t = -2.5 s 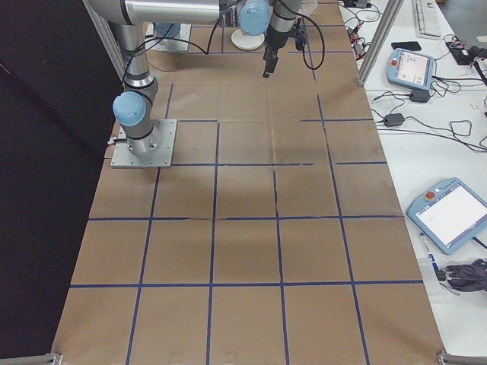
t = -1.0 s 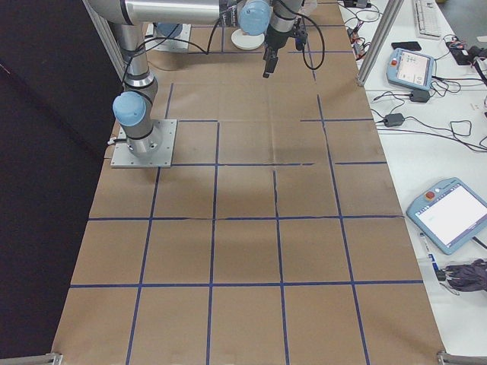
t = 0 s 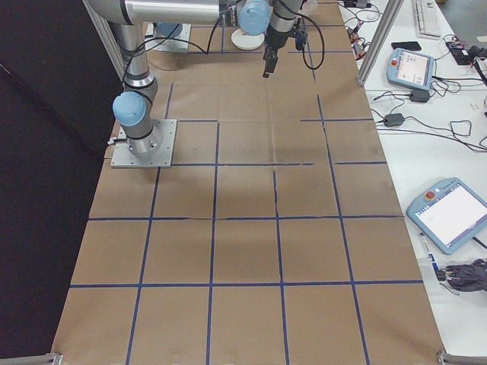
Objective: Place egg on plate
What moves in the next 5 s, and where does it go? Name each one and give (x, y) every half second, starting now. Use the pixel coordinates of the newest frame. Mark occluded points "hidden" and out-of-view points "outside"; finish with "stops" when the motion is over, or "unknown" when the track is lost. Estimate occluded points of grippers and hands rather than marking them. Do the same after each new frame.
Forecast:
brown egg: hidden hidden hidden hidden hidden hidden (246, 36) (251, 40) (254, 42) stops

